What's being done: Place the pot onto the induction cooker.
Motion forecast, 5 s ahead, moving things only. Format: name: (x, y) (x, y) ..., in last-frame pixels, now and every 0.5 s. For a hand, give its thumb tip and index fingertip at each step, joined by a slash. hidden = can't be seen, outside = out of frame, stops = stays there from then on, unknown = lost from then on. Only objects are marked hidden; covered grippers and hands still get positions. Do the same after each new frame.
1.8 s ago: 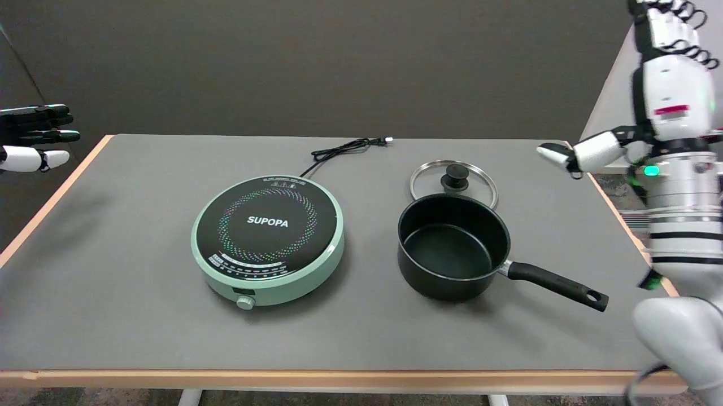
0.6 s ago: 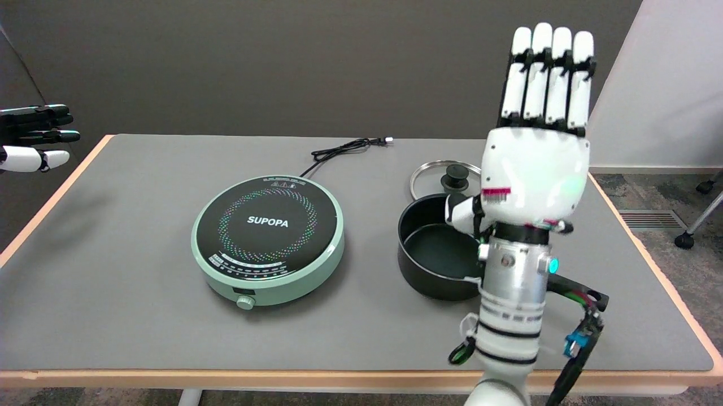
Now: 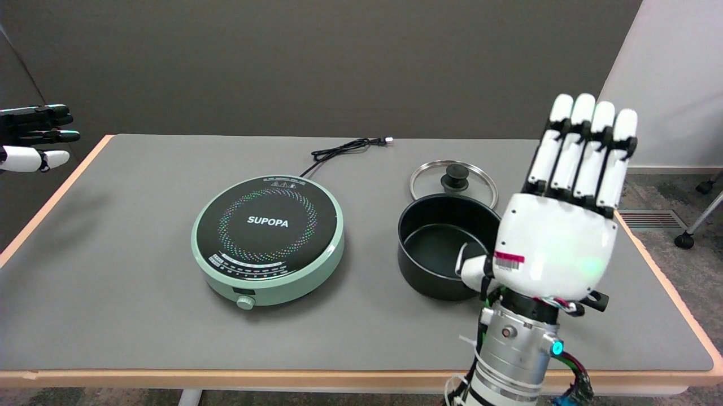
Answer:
right robot hand: (464, 268)/(564, 97) (473, 291)/(570, 136) (482, 314)/(577, 176) (488, 322)/(579, 200) (491, 321)/(578, 215) (488, 312)/(572, 217) (482, 307)/(565, 213) (477, 312)/(557, 214) (471, 324)/(548, 218) (479, 321)/(547, 228) (488, 318)/(546, 238)

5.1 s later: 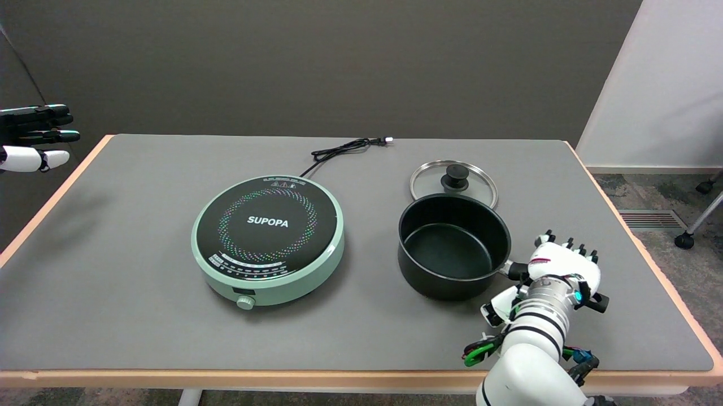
black saucepan: (464, 250) (464, 250) (464, 250) (464, 250) (464, 250) (464, 249) (462, 250) (463, 245) (462, 236) (452, 222) (428, 199)
right robot hand: (489, 317)/(546, 240) (491, 308)/(548, 242) (490, 303)/(548, 241) (486, 308)/(542, 243) (486, 313)/(539, 249) (486, 316)/(535, 260) (490, 311)/(530, 270) (504, 295)/(529, 267) (502, 284)/(527, 261) (493, 266)/(519, 245) (476, 239)/(500, 215)

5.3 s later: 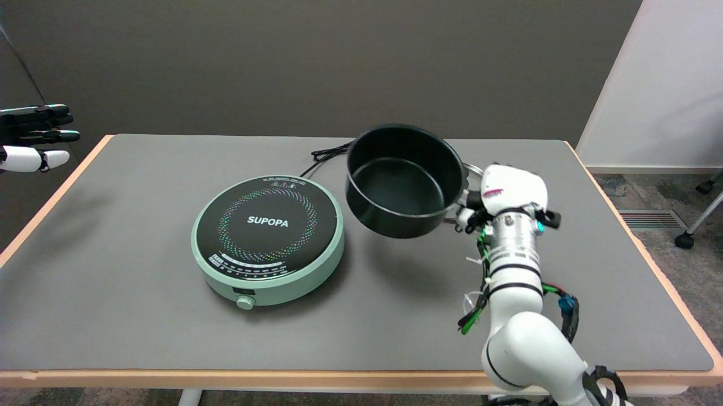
black saucepan: (415, 185) (369, 160) (324, 135) (292, 129) (264, 137) (258, 154) (261, 174) (259, 188) (257, 193) (258, 196) (259, 200)
right robot hand: (465, 223)/(489, 197) (427, 189)/(446, 159) (389, 155)/(403, 122) (359, 146)/(370, 112) (333, 151)/(341, 118) (327, 165)/(332, 132) (328, 179)/(331, 147) (326, 187)/(326, 155) (324, 191)/(324, 159) (325, 196)/(325, 163) (325, 200)/(325, 166)

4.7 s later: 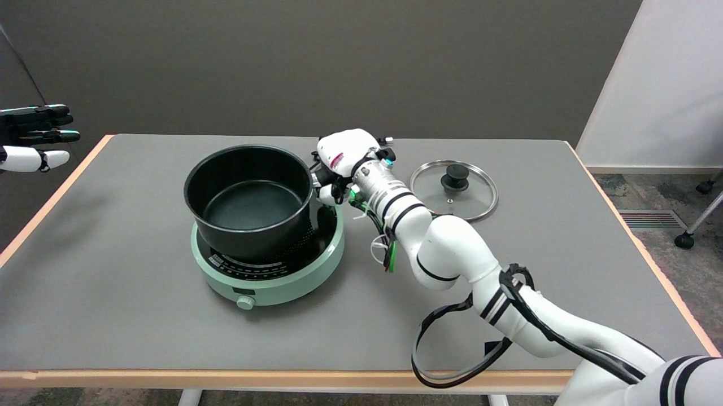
right robot hand: (325, 198)/(325, 166) (325, 201)/(324, 167) (325, 203)/(323, 167) (326, 208)/(321, 164) (328, 217)/(318, 147) (337, 215)/(317, 118) (355, 208)/(326, 89) (382, 201)/(366, 72) (413, 183)/(427, 63) (445, 152)/(486, 59) (472, 129)/(522, 58)

